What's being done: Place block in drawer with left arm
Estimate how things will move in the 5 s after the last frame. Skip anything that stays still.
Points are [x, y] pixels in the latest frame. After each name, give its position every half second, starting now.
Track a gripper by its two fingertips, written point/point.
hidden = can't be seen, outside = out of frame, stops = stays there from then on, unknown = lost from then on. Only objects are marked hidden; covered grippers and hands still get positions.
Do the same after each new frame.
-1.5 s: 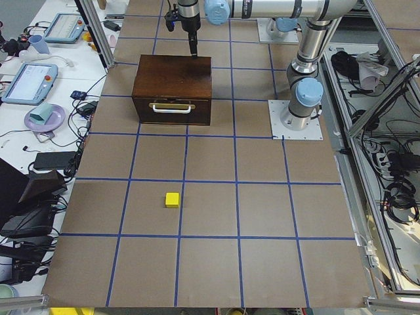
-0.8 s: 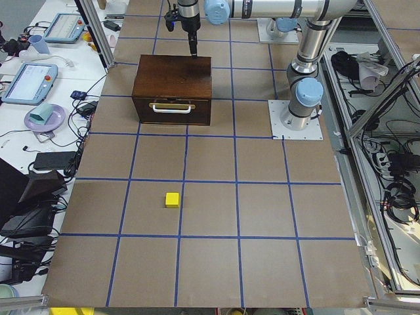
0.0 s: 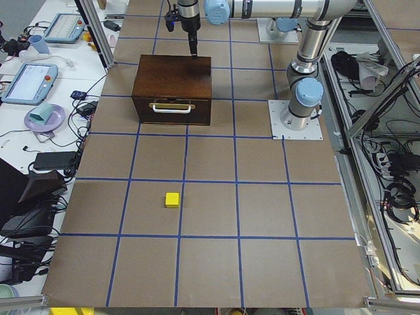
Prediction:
robot's left gripper: [195, 59]/[195, 46] [195, 59]/[194, 46] [194, 60]/[194, 46] [193, 62]/[191, 49] [188, 67]/[187, 53] [182, 82]/[182, 65] [176, 103]/[177, 85] [170, 119]/[173, 100] [169, 128]/[171, 109] stops

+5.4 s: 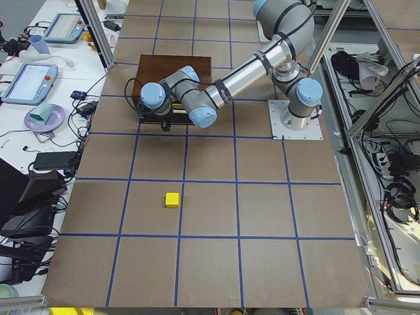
wooden drawer with white handle: [173, 94] [173, 94] [173, 95] [173, 95] [173, 96] [173, 97] [173, 98] [173, 99] [173, 101] [172, 102] [172, 104]
robot's left gripper: [169, 126]/[170, 107] [169, 125]/[170, 106] [168, 126]/[170, 107] [168, 127]/[170, 109] [168, 130]/[170, 112] [166, 132]/[168, 114] [166, 133]/[168, 115] [166, 134]/[168, 116] [165, 136]/[168, 118] [164, 137]/[167, 119] [161, 139]/[165, 121]

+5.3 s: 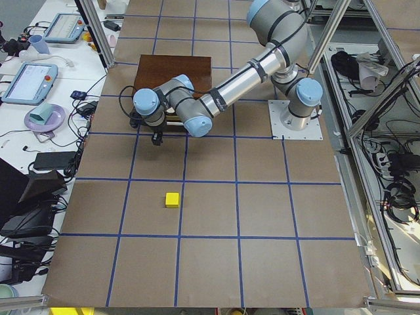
wooden drawer with white handle: [172, 106] [172, 107] [171, 109] [171, 111] [171, 113] [171, 115] [170, 116] [170, 118] stops
robot's left gripper: [161, 141]/[165, 123] [160, 144]/[164, 126] [158, 146]/[162, 127] [157, 147]/[161, 129] [156, 151]/[161, 132] [156, 153]/[161, 134] [155, 154]/[160, 136] [152, 155]/[159, 136] stops

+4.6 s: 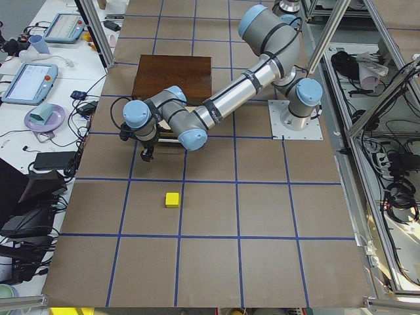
yellow block: [173, 200] [173, 200] [173, 200] [173, 200] [173, 200] [173, 200] [173, 199] [173, 198] [171, 197] [170, 193] [166, 166]
robot's left gripper: [152, 158]/[158, 139] [151, 157]/[158, 138] [152, 164]/[158, 145] [159, 182]/[162, 162] [166, 197]/[168, 177] [169, 204]/[171, 184] [172, 207]/[173, 187] [172, 207]/[173, 189] [171, 204]/[172, 193] [168, 202]/[169, 190] [165, 181]/[166, 169]

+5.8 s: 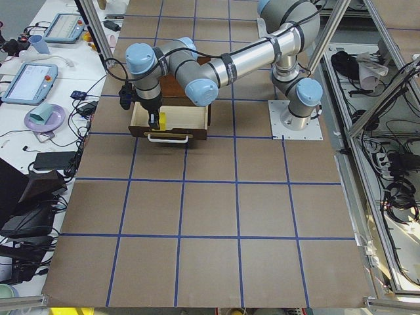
yellow block: [159, 121] [163, 117] [166, 114] [168, 116] stops
robot's left gripper: [157, 124]/[158, 114] [162, 116]/[162, 105] [165, 121]/[165, 111] [168, 123]/[168, 113] [169, 124]/[168, 111] [168, 116]/[166, 98] [168, 92]/[168, 75] [174, 68]/[176, 53] [188, 62]/[190, 48] [196, 61]/[198, 47] [200, 62]/[201, 49]

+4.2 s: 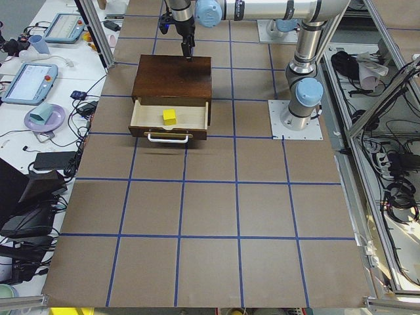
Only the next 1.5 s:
robot's left gripper: [191, 62]/[194, 48] [199, 61]/[200, 47] stops

